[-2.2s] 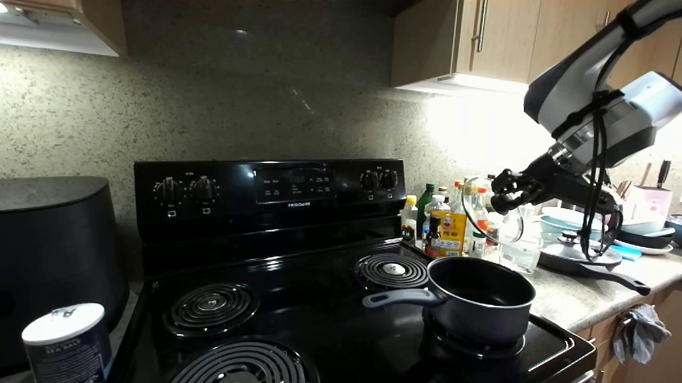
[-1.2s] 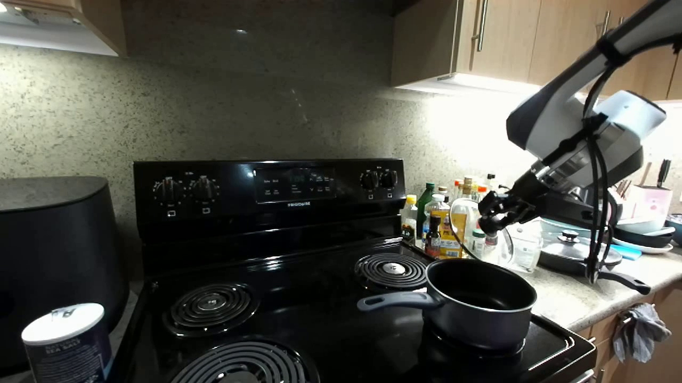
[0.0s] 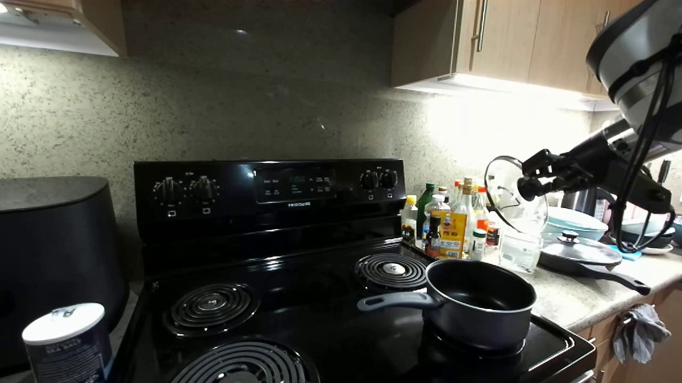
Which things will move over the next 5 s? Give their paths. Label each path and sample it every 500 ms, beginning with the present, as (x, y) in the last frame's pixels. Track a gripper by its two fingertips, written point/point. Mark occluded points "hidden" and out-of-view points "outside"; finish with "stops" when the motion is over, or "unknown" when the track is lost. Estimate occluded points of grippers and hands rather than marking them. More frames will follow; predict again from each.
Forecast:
glass lid with black knob: (516, 195) (528, 213) (517, 229) (502, 243) (488, 257) (487, 262) (487, 243) (473, 280) (459, 317) (456, 317) (457, 304)
dark saucepan with grey handle: (467, 303) (467, 303) (467, 303) (442, 310) (418, 316) (411, 318) stops
gripper: (533, 191)/(517, 184) (546, 212)/(530, 202) (534, 226)/(518, 218) (508, 240)/(492, 238) (500, 245)/(485, 245) (499, 253)/(484, 254) (501, 232)/(484, 231) (492, 237)/(474, 242) (465, 297)/(450, 317) (463, 294)/(449, 315) (470, 281)/(453, 301)

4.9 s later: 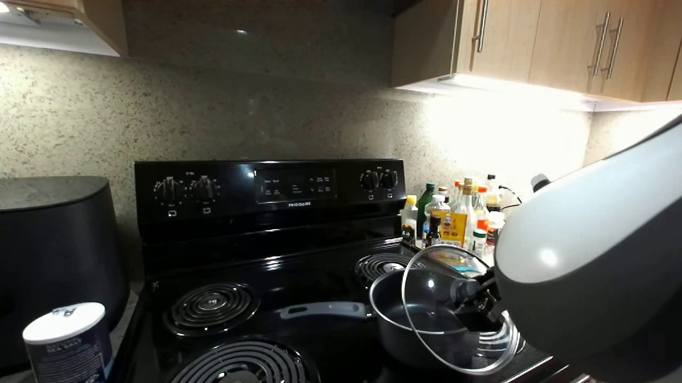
glass lid with black knob: (458, 310) (446, 270) (442, 259) (455, 280) (433, 274) (410, 254) (405, 237) (400, 220) (401, 229) (408, 261) (423, 278)
gripper: (469, 285)/(454, 305) (465, 249)/(446, 269) (465, 239)/(446, 257) (473, 264)/(457, 283) (453, 262)/(435, 281) (428, 226)/(405, 240) (425, 214)/(402, 227) (419, 211)/(397, 220) (423, 205)/(401, 209) (431, 255)/(410, 257) (435, 260)/(414, 262)

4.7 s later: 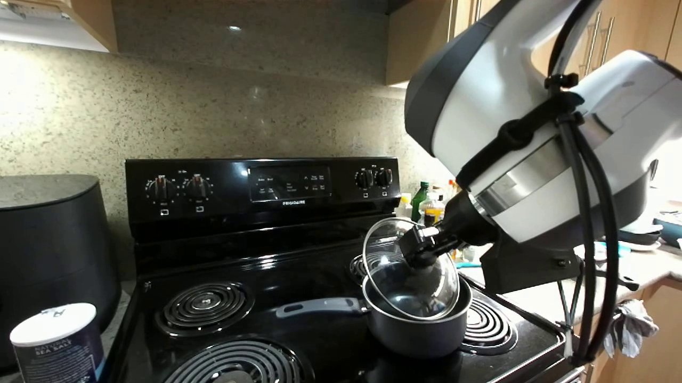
glass lid with black knob: (410, 268) (434, 286) (439, 285) (441, 282) (444, 260) (444, 254) (439, 274) (437, 280) (444, 286) (441, 280) (433, 271)
dark saucepan with grey handle: (402, 309) (431, 321) (435, 320) (439, 317) (445, 315) (445, 315) (440, 320) stops
gripper: (431, 255)/(410, 257) (453, 275)/(432, 278) (459, 273)/(438, 276) (460, 270)/(439, 274) (464, 250)/(443, 251) (463, 244)/(443, 244) (461, 264)/(440, 267) (452, 257)/(431, 258) (466, 277)/(444, 278) (463, 273)/(441, 273) (456, 263)/(434, 263)

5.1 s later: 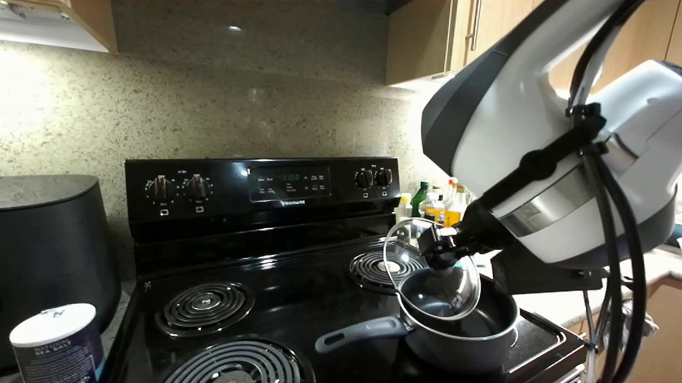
glass lid with black knob: (432, 269) (410, 225) (413, 232) (441, 292) (442, 294) (435, 296) (425, 298) (422, 299) (419, 300) (400, 306) (400, 298)
dark saucepan with grey handle: (442, 322) (442, 322) (442, 326) (438, 333) (429, 333) (429, 333) (421, 335) (419, 336) (417, 337) (398, 344) (397, 344)
gripper: (453, 259)/(430, 258) (424, 193)/(401, 192) (431, 226)/(408, 226) (463, 278)/(439, 279) (463, 279)/(439, 280) (458, 288)/(435, 289) (448, 289)/(425, 288) (455, 290)/(431, 289) (451, 290)/(427, 288) (424, 296)/(401, 292) (424, 289)/(402, 284)

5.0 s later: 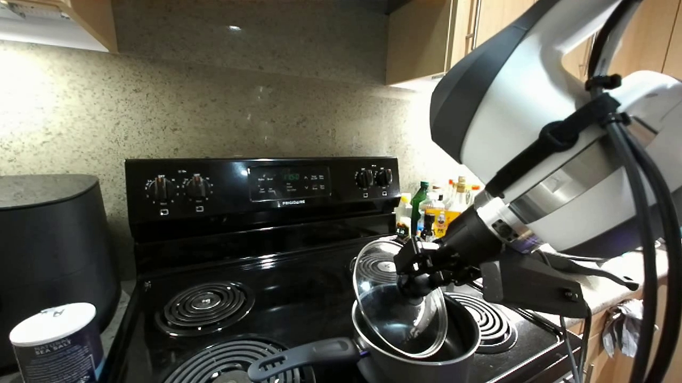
glass lid with black knob: (400, 298) (406, 306) (407, 305) (407, 304) (399, 279) (400, 248) (395, 229) (394, 217) (390, 209) stops
gripper: (424, 289)/(402, 284) (429, 296)/(405, 294) (428, 289)/(404, 288) (430, 295)/(406, 294) (423, 268)/(399, 267) (427, 234)/(402, 233) (425, 227)/(401, 227) (424, 204)/(399, 204) (424, 205)/(399, 205) (409, 167)/(383, 166) (410, 173)/(384, 173)

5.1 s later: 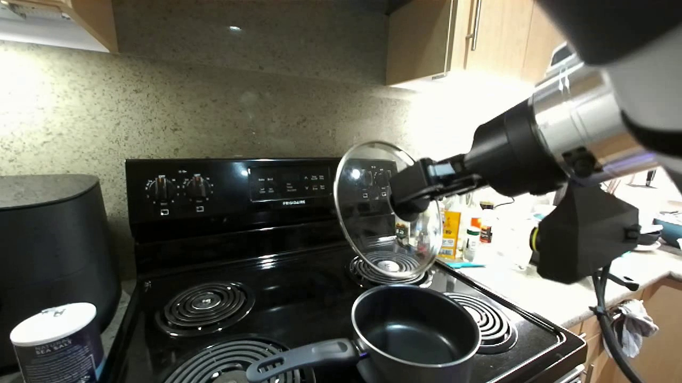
glass lid with black knob: (389, 211) (435, 264) (437, 280) (454, 299) (448, 295) (433, 293) (424, 295) (429, 303) stops
dark saucepan with grey handle: (396, 345) (396, 345) (396, 345) (433, 322) (428, 326) (428, 327) (417, 324) stops
gripper: (419, 198)/(394, 200) (461, 250)/(437, 255) (462, 265)/(439, 271) (480, 290)/(456, 295) (472, 288)/(449, 291) (456, 285)/(433, 289) (439, 279)/(415, 282) (439, 276)/(405, 280) (439, 276)/(405, 280) (450, 271)/(406, 276) (454, 269)/(410, 273)

